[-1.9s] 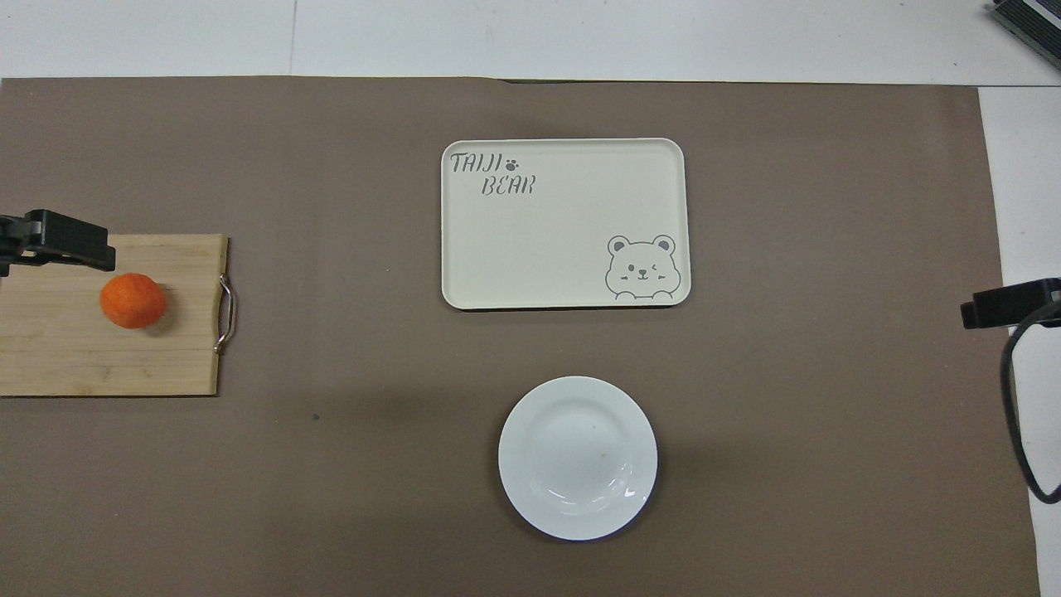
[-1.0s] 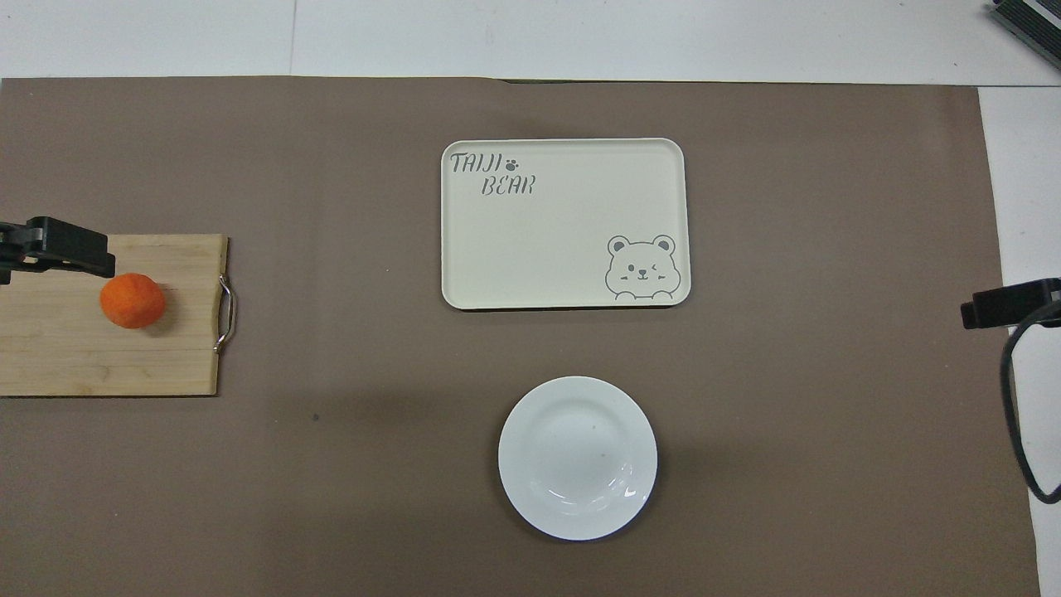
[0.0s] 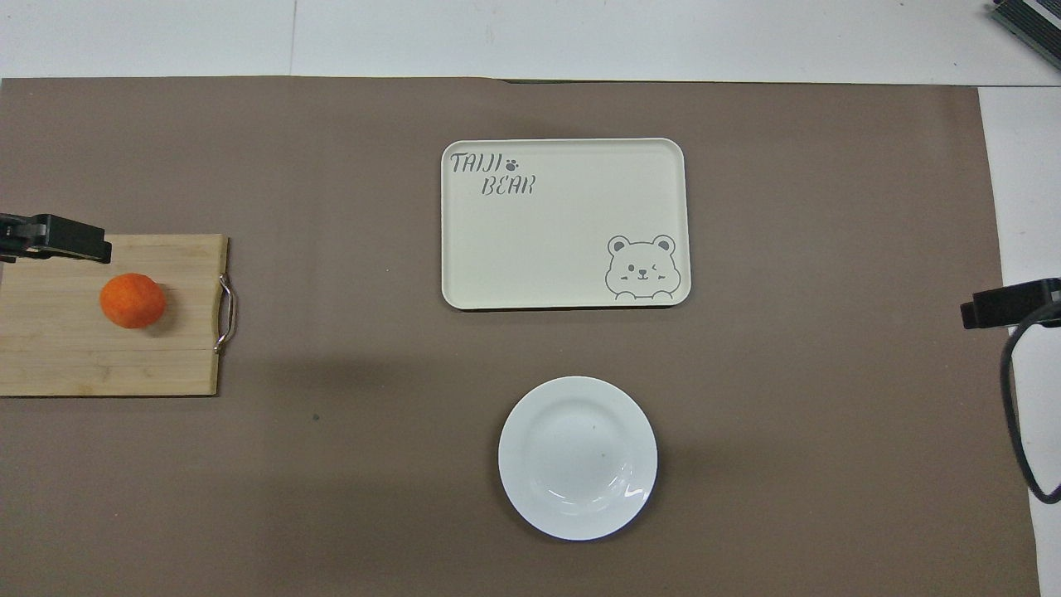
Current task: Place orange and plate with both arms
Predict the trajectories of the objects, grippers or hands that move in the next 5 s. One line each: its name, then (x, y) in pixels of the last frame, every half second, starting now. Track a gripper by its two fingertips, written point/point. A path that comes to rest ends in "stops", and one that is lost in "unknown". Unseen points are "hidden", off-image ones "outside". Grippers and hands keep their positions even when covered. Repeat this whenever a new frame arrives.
orange: (133, 300) (133, 300) (133, 300) (133, 300) (133, 300) (132, 300) (125, 296) (90, 270) (93, 267) (197, 290) (293, 312)
left gripper: (103, 237)/(109, 254) (98, 241)/(104, 254) (106, 268)/(111, 276) (131, 288)/(136, 295) (150, 294)/(155, 300) (157, 295)/(162, 300) (157, 294)/(161, 299) (132, 271)/(136, 279) (146, 262)/(149, 276) (258, 282)/(252, 299) (356, 307)/(344, 321)

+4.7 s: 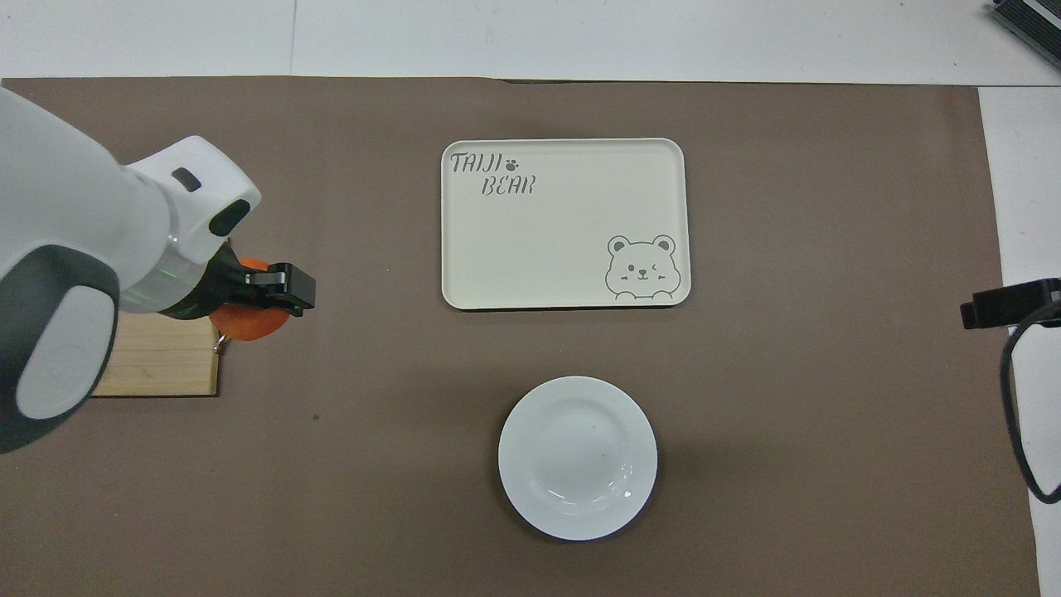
orange: (250, 300) (317, 319) (441, 371) hidden (594, 438) stops
left gripper: (313, 292)/(303, 308) (380, 316)/(368, 328) (497, 375)/(485, 380) (591, 425)/(578, 428) (622, 439)/(610, 444) (617, 421)/(605, 430) (420, 274)/(406, 280) (267, 235)/(264, 242) (235, 233)/(231, 240) (107, 243)/(115, 257) (64, 267)/(77, 284)
right gripper: (975, 305)/(963, 317) (975, 305)/(963, 317) (975, 305)/(963, 317) (975, 305)/(963, 317) (975, 305)/(963, 317) (975, 305)/(963, 317) (975, 305)/(963, 317) (977, 305)/(965, 317) (969, 306)/(957, 318) (804, 326)/(785, 337) (740, 365)/(716, 372)

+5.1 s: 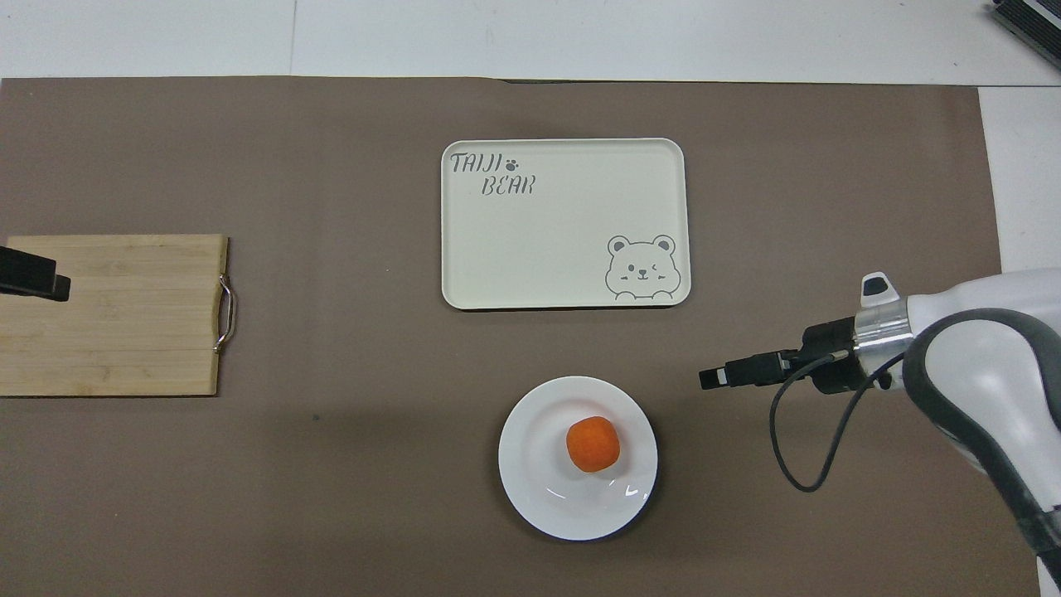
orange: (594, 443) (594, 443) (594, 443) (594, 443) (579, 421) (569, 404) (555, 375) (566, 294) (558, 208) (532, 236) (537, 248)
white round plate: (577, 458) (577, 458) (577, 458) (577, 458) (571, 456) (569, 438) (569, 380) (566, 291) (564, 224) (563, 229) (566, 244)
right gripper: (726, 373)/(701, 380) (671, 423)/(647, 425) (661, 430)/(638, 433) (647, 436)/(625, 438) (632, 439)/(625, 441) (629, 422)/(627, 424) (631, 368)/(629, 370) (630, 286)/(629, 287) (624, 223)/(622, 225) (621, 228)/(619, 230) (624, 241)/(623, 242)

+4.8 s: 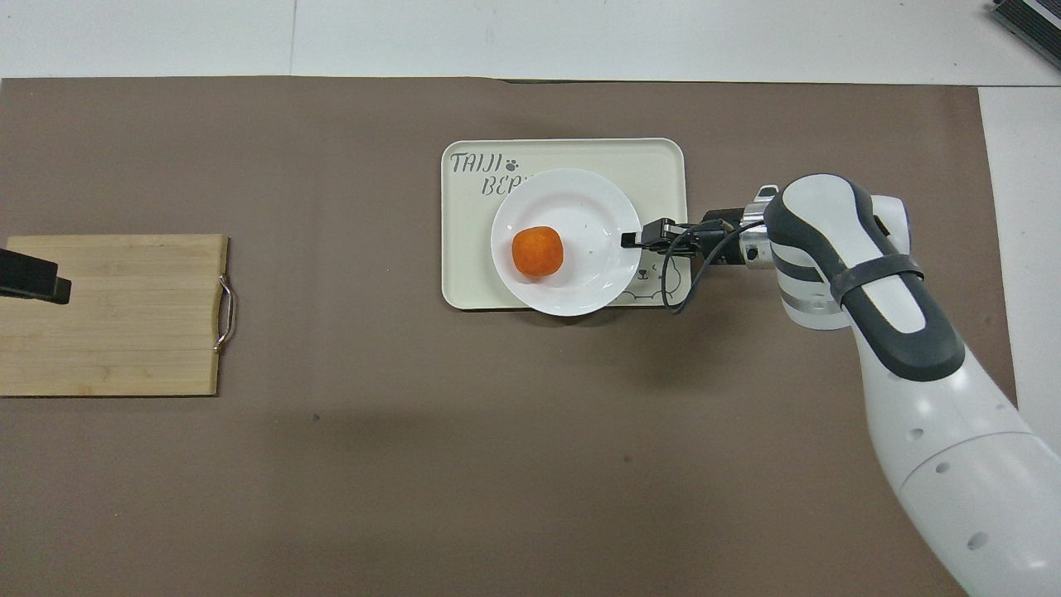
left gripper: (56, 275)/(70, 294) (56, 275)/(70, 294) (56, 275)/(70, 294) (60, 273)/(73, 291) (90, 274)/(100, 291) (97, 275)/(106, 292) (90, 274)/(98, 292) stops
right gripper: (623, 239)/(622, 240) (627, 244)/(625, 245) (683, 212)/(673, 219) (753, 209)/(745, 220) (831, 240)/(827, 253) (907, 250)/(901, 264) (948, 255)/(939, 269) (967, 262)/(957, 276) (961, 271)/(952, 285) (963, 280)/(953, 293) (974, 285)/(964, 298)

